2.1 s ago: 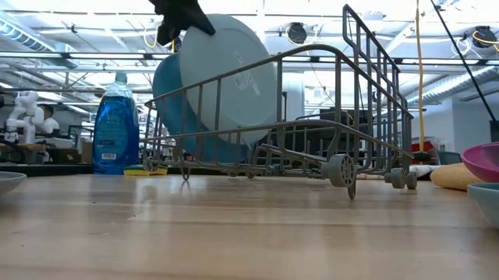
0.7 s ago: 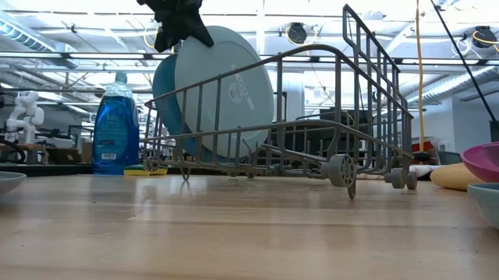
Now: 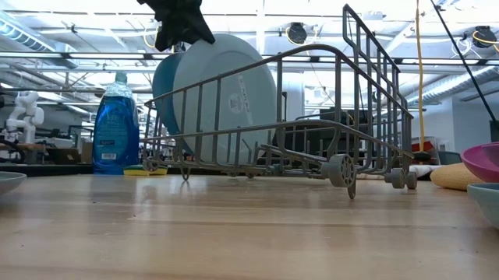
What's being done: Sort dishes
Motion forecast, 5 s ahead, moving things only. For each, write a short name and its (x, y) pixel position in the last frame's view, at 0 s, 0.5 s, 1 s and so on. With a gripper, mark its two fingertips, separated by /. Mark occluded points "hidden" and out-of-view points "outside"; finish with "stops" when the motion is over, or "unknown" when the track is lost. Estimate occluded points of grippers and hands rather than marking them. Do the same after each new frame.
pale green plate: (225, 100) (227, 98) (227, 98) (227, 98) (226, 98) (225, 99) (226, 99) (226, 99) (220, 105) (218, 106) (216, 108)
robot's left gripper: (211, 48)/(213, 42) (215, 37)/(218, 30) (212, 39)/(218, 27) (208, 0)/outside outside (215, 37)/(215, 37) (210, 1)/(210, 1) (239, 10)/(239, 10) (212, 57)/(212, 57) (203, 3)/(203, 3) outside

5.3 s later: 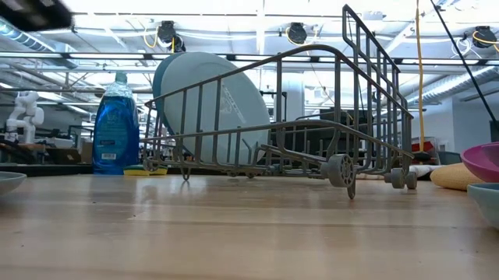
gray plate: (3, 183) (3, 183) (3, 180) (8, 174) (19, 165) (36, 152) (45, 149) (50, 165) (66, 173) (63, 182) (62, 186)
robot's left gripper: outside outside outside outside outside outside (67, 57)/(67, 57) outside outside outside outside

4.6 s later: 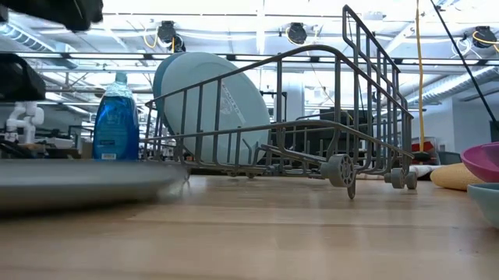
gray plate: (62, 184) (62, 186) (62, 183) (69, 183) (76, 95) (127, 52) (189, 19) (248, 0) (264, 28) (250, 70) (242, 93)
robot's left gripper: outside outside outside outside outside outside outside outside outside (232, 1)/(232, 1) (228, 25)/(228, 25)

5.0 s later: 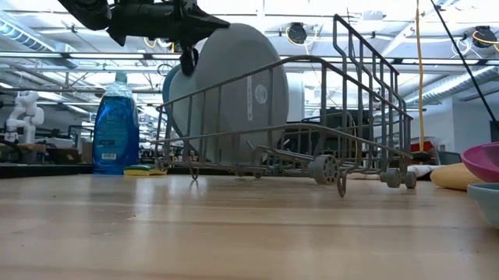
pale green plate: (220, 112) (220, 113) (220, 113) (220, 113) (220, 113) (220, 113) (220, 113) (220, 113) (219, 113) (169, 104) (137, 94)
gray plate: (242, 93) (238, 97) (246, 98) (249, 99) (249, 99) (238, 106) (233, 112) (232, 114) (231, 114) (184, 106) (157, 97)
teal plate: (211, 112) (211, 113) (211, 113) (211, 113) (211, 113) (211, 113) (211, 113) (211, 113) (211, 113) (154, 102) (117, 91)
wire dish rack: (283, 120) (281, 121) (281, 121) (281, 121) (281, 121) (281, 121) (281, 121) (281, 121) (280, 121) (241, 127) (218, 125)
robot's left gripper: (228, 25)/(228, 25) (229, 33)/(229, 27) (232, 23)/(231, 13) outside (248, 15)/(248, 15) (229, 50)/(230, 50) (211, 39)/(212, 39) (188, 69)/(182, 67) (191, 115)/(178, 120) (187, 120)/(185, 120) (197, 96)/(194, 94)

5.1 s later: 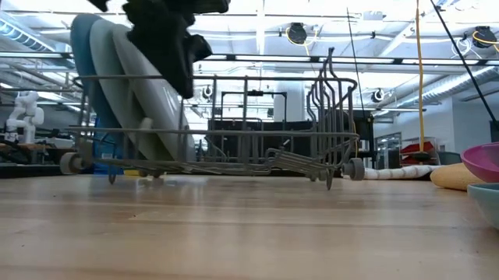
wire dish rack: (215, 124) (209, 117) stops
purple plate: (496, 154) (496, 154) (496, 154) (496, 154) (496, 154) (495, 154) (492, 154) (490, 155) (485, 154) (482, 156) (482, 158)
pink bowl: (493, 163) (493, 163) (493, 163) (493, 163) (493, 163) (493, 165) (494, 168) (495, 171) stops
robot's left gripper: (189, 95)/(185, 93) (141, 97)/(139, 96) (171, 74)/(156, 67) outside outside outside outside outside outside outside outside

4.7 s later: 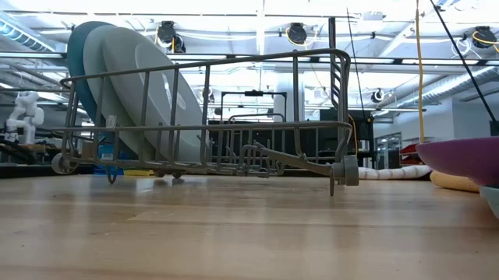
purple plate: (482, 158) (482, 158) (483, 152) (472, 81) hidden hidden hidden hidden hidden (205, 3) (223, 12)
pink bowl: (494, 175) (494, 175) (492, 172) (487, 168) stops

